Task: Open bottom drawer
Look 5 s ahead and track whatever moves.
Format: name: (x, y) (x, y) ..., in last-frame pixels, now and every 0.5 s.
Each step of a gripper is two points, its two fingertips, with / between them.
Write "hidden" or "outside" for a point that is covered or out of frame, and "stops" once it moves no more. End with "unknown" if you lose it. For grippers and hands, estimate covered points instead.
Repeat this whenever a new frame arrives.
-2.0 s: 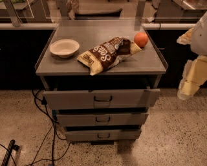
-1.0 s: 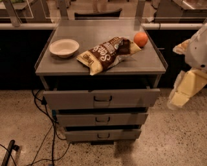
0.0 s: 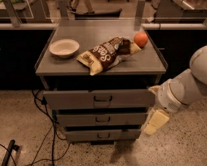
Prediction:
robot gripper with yellow fingers: (149, 89)/(146, 134) (146, 92)/(144, 135) (140, 100)/(139, 139) (139, 105)/(139, 143) (139, 110)/(139, 146) (139, 117)/(140, 151) (143, 126)/(142, 158) (142, 131)/(141, 161) (133, 134)/(136, 164) (124, 135)/(130, 165) (123, 135)/(128, 164)

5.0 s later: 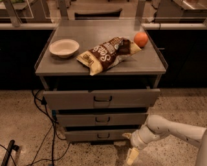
robot gripper with yellow fingers: (123, 135)/(128, 164) (124, 134)/(126, 162) (125, 132)/(125, 159) (123, 129)/(124, 156) (122, 128)/(121, 155) (122, 128)/(121, 154) (124, 127)/(121, 153) (124, 127)/(119, 152) (123, 127)/(117, 148) (122, 129)/(116, 143) (120, 134)/(119, 140)

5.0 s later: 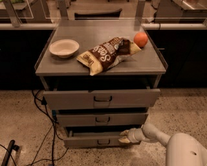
grey drawer with black handle: (103, 138) (103, 138) (103, 138) (103, 138) (103, 137) (103, 139) (103, 141) stops
robot gripper with yellow fingers: (120, 134)/(119, 140) (120, 134)/(119, 140) (120, 134)/(119, 140) (120, 133)/(118, 140) (122, 128)/(117, 145) (121, 134)/(120, 142) (121, 139)/(121, 145) (122, 140)/(122, 145) (122, 142)/(121, 148) (123, 139)/(121, 149) (125, 134)/(121, 155)

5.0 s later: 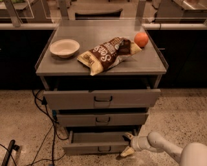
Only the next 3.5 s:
grey drawer with black handle: (103, 142) (103, 143) (103, 145) (103, 146) stops
robot gripper with yellow fingers: (125, 134)/(121, 155) (124, 140)/(122, 153) (123, 146)/(123, 151) (123, 148)/(123, 154) (123, 151)/(123, 157) (123, 151)/(123, 157) (123, 151)/(123, 157) (124, 146)/(122, 161)

